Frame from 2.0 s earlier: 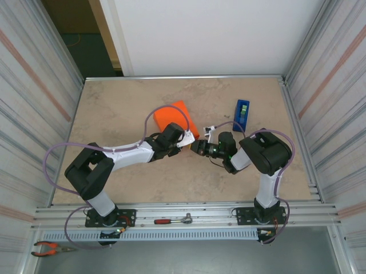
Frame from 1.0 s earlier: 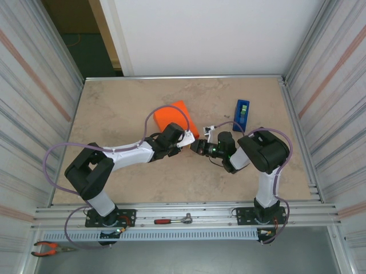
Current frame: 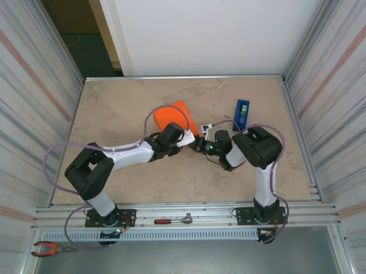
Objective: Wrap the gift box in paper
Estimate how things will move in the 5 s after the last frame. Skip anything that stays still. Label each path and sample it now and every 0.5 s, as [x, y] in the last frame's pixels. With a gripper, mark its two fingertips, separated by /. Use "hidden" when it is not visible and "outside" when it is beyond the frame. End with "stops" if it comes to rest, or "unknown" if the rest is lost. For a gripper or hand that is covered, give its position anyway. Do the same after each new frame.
robot's left gripper: [177, 137]/[178, 142] [174, 136]/[177, 142] [166, 125]/[173, 132] [161, 124]/[169, 131] [154, 121]/[165, 129] [149, 121]/[161, 128] [146, 119]/[161, 127] [142, 121]/[159, 126] [139, 125]/[155, 124] [151, 119]/[165, 115] [176, 118]/[188, 117]
robot's right gripper: [185, 141]/[185, 141] [189, 145]/[189, 145] [183, 143]/[183, 143] [184, 141]/[185, 141] [179, 130]/[179, 130] [178, 136]/[178, 136] [182, 138]/[182, 138] [181, 150]/[181, 150] [189, 144]/[189, 144] [211, 134]/[216, 137] [216, 138]/[222, 141]

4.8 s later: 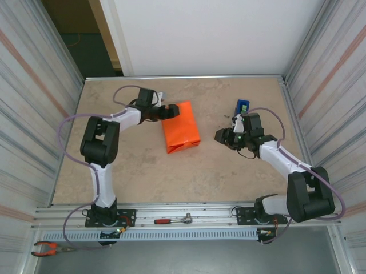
orange paper-wrapped gift box: [180, 127] [183, 129] [187, 132] [190, 134] [193, 134] [192, 131] [190, 126] [189, 127] stops
robot's left gripper: [166, 115]/[179, 113] [159, 121]/[174, 117] [166, 113]/[179, 108] [178, 119]/[185, 116] [183, 116]/[183, 116] [185, 102]/[185, 102] [183, 104]/[183, 104] [183, 114]/[183, 114] [169, 114]/[179, 120] [166, 119]/[181, 125] [164, 114]/[180, 118]
robot's right gripper: [214, 137]/[220, 140] [215, 136]/[221, 140] [210, 126]/[217, 130] [208, 129]/[214, 132] [209, 128]/[216, 132] [210, 123]/[216, 127] [210, 116]/[218, 119] [199, 123]/[210, 125] [197, 125]/[209, 126] [197, 125]/[209, 127] [199, 122]/[211, 124]

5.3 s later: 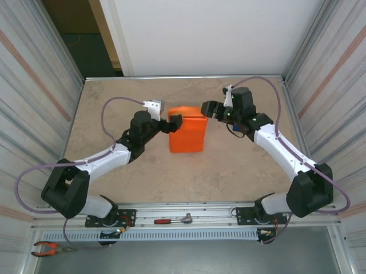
robot's left gripper: [162, 110]/[180, 114] [157, 94]/[173, 95] [168, 114]/[175, 114] [175, 108]/[176, 108] [150, 113]/[165, 114] [162, 119]/[178, 125] [168, 115]/[184, 121] [170, 113]/[186, 119] [168, 112]/[184, 117] [169, 113]/[184, 117] [171, 111]/[181, 114]
robot's right gripper: [203, 108]/[215, 111] [201, 115]/[213, 119] [202, 116]/[211, 118] [205, 114]/[206, 114] [205, 115]/[206, 115] [204, 114]/[206, 115] [205, 114]/[207, 115] [201, 112]/[210, 115] [198, 122]/[213, 123] [195, 117]/[209, 117] [199, 115]/[206, 115]

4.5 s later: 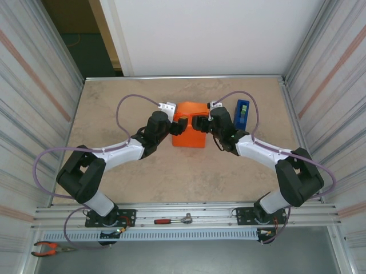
robot's left gripper: [169, 113]/[184, 117] [172, 111]/[181, 114] [177, 111]/[178, 111] [179, 111]/[180, 111] [168, 116]/[180, 120] [164, 119]/[179, 122] [169, 120]/[183, 122] [169, 119]/[180, 120] [173, 118]/[177, 118] [174, 119]/[175, 119] [175, 114]/[176, 114]
robot's right gripper: [195, 117]/[209, 117] [199, 115]/[206, 115] [203, 114]/[204, 114] [206, 118]/[207, 118] [206, 121]/[206, 121] [204, 123]/[205, 123] [204, 124]/[204, 124] [202, 123]/[216, 123] [199, 121]/[205, 121] [205, 121]/[205, 121] [204, 118]/[204, 118]

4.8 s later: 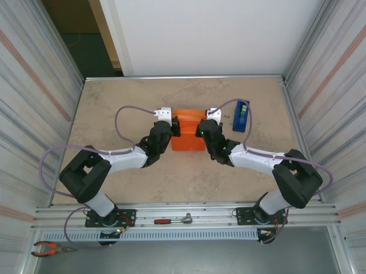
robot's left gripper: [175, 116]/[175, 116] [176, 115]/[177, 115] [177, 116]/[177, 116] [173, 116]/[183, 118] [170, 115]/[176, 116] [158, 107]/[173, 108] [157, 113]/[172, 115] [164, 119]/[178, 120] stops
robot's right gripper: [204, 119]/[205, 119] [204, 117]/[204, 117] [205, 120]/[206, 120] [204, 120]/[204, 120] [204, 120]/[204, 120] [201, 121]/[202, 121] [201, 121]/[201, 121] [199, 121]/[201, 121] [196, 118]/[215, 119] [199, 124]/[216, 124] [200, 122]/[202, 122]

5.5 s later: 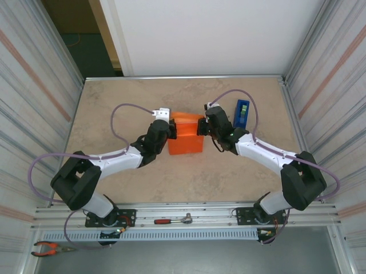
robot's left gripper: [170, 119]/[172, 119] [173, 101]/[173, 101] [175, 101]/[175, 101] [173, 117]/[174, 117] [151, 109]/[165, 109] [162, 120]/[176, 122] stops
robot's right gripper: [200, 121]/[201, 121] [203, 103]/[204, 103] [206, 106]/[206, 106] [202, 122]/[202, 122] [200, 124]/[201, 124] [200, 124]/[201, 124] [196, 125]/[204, 126] [219, 113]/[222, 114] [206, 124]/[206, 124] [201, 124]/[201, 125] [200, 122]/[201, 122]

